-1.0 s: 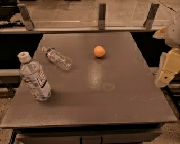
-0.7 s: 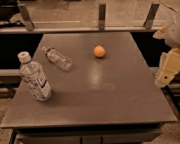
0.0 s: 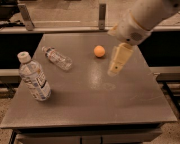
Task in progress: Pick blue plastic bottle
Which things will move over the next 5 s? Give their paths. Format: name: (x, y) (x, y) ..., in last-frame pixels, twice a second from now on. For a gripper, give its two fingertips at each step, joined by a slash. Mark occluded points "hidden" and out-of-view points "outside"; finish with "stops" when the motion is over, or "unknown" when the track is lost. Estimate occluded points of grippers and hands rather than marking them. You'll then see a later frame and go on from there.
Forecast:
clear plastic bottle with blue and white label: (35, 78) (35, 78) (35, 78) (35, 78) (35, 78) (34, 78) (31, 80) (27, 81) (24, 84) (35, 71) (44, 60)
robot gripper: (111, 74)/(108, 33) (76, 67)/(73, 28) (67, 67)/(63, 29) (64, 72)/(59, 35) (58, 80)/(49, 43) (50, 85)/(39, 50) (36, 86)/(30, 56) (21, 86)/(21, 62) (12, 88)/(14, 66) (24, 72)/(27, 54) (35, 59)/(39, 44)

